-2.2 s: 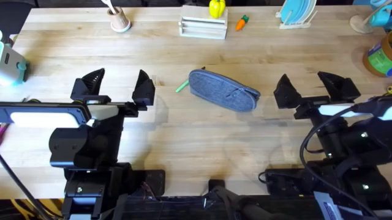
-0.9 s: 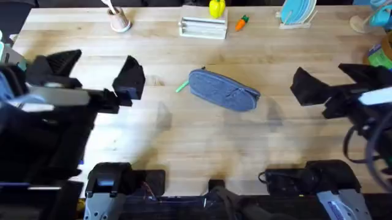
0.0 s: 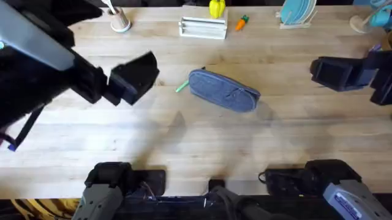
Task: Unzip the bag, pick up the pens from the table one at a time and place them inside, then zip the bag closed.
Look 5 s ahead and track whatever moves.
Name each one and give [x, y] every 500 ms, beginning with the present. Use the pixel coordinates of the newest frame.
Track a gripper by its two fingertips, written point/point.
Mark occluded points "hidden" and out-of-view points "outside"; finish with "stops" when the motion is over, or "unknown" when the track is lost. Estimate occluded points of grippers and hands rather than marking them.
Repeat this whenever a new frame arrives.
robot's left gripper: [105, 12]/[151, 48] [135, 29]/[159, 82] [170, 36]/[180, 73] [186, 54]/[191, 80] [202, 62]/[204, 86] [201, 64]/[204, 87] [202, 74]/[202, 76] stops
robot's right gripper: [316, 61]/[359, 58] [314, 68]/[355, 69] [314, 69]/[354, 71] [314, 69]/[354, 71] [314, 69]/[354, 71] [314, 69]/[354, 71] [314, 70]/[353, 72] [282, 89]/[307, 99] [248, 93]/[270, 103] [224, 88]/[250, 98] [219, 83]/[241, 94]

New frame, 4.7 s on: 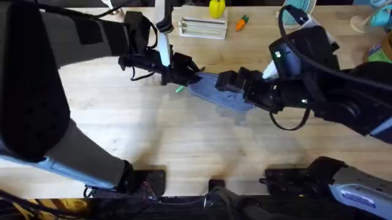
robot's left gripper: [202, 75]/[202, 75] [202, 75]/[202, 75] [202, 75]/[202, 75] [202, 75]/[202, 75] [202, 75]/[202, 75] [202, 75]/[202, 75] [202, 75]/[202, 75] [199, 74]/[199, 74] [200, 74]/[200, 74] [200, 74]/[200, 74] [200, 64]/[203, 87]
robot's right gripper: [223, 87]/[248, 98] [222, 85]/[241, 94] [233, 91]/[238, 93] [241, 95]/[241, 95] [237, 85]/[237, 85] [233, 81]/[233, 81] [202, 71]/[202, 71] [184, 66]/[184, 66] [189, 58]/[204, 58] [218, 44]/[248, 34] [224, 63]/[252, 48]

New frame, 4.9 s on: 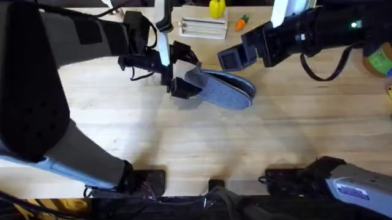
robot's left gripper: [201, 64]/[203, 87] [184, 57]/[190, 79] [172, 51]/[180, 76] [172, 52]/[179, 78] [172, 52]/[179, 78] [172, 53]/[179, 78] [175, 65]/[182, 90] [176, 66]/[186, 89] [180, 76]/[190, 95] [181, 76]/[190, 96] [186, 86]/[187, 87]
robot's right gripper: [222, 57]/[251, 44] [240, 61]/[240, 61] [234, 83]/[234, 83] [223, 78]/[223, 78] [210, 94]/[219, 80] [209, 97]/[221, 77] [224, 52]/[246, 25] [259, 23]/outside stops

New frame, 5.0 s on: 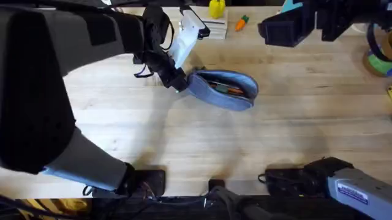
green pen: [190, 79] [191, 81] [194, 72] [211, 70] [229, 67] [232, 81] [231, 92] stops
robot's left gripper: [186, 86]/[187, 87] [186, 85]/[186, 86] [187, 75]/[187, 75] [185, 59]/[185, 59] [213, 63]/[213, 63] [242, 84]/[242, 84] [223, 91]/[223, 91] [222, 78]/[221, 102] [223, 78]/[221, 103] [217, 63]/[216, 92] [180, 44]/[187, 74]
robot's right gripper: [260, 21]/outside [260, 21]/outside [261, 20]/outside [282, 6]/outside [306, 20]/outside [340, 33]/outside [340, 33]/outside [340, 33]/outside [340, 33]/outside [339, 36]/outside [335, 41]/[391, 13]

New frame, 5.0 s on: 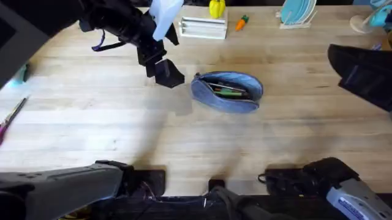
robot's left gripper: [180, 44]/[187, 74] [182, 58]/[184, 83] [181, 65]/[181, 85] stops
robot's right gripper: [335, 41]/[391, 13] [315, 49]/[361, 31] [258, 42]/[288, 35] [207, 41]/[232, 35] [198, 59]/[220, 55] [190, 70]/[210, 66] [183, 75]/[202, 72] [182, 81]/[199, 78] [190, 80]/[191, 80] [193, 78]/[193, 78] [198, 66]/[198, 66]

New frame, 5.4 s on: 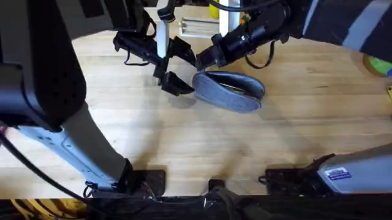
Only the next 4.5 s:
robot's left gripper: [198, 65]/[196, 87] [207, 71]/[205, 86] [206, 78]/[206, 78] [206, 78]/[206, 78] [207, 79]/[207, 79] [210, 79]/[210, 79] [210, 79]/[210, 79] [210, 79]/[210, 79] [206, 79]/[206, 79] [206, 76]/[205, 81]
robot's right gripper: [198, 66]/[198, 66] [199, 66]/[199, 66] [202, 66]/[202, 66] [232, 74]/[232, 74] [258, 77]/[258, 77] [274, 77]/[274, 77] [272, 90]/[272, 90] [273, 95]/[273, 95] [291, 53]/[322, 59] [314, 41]/[353, 43]

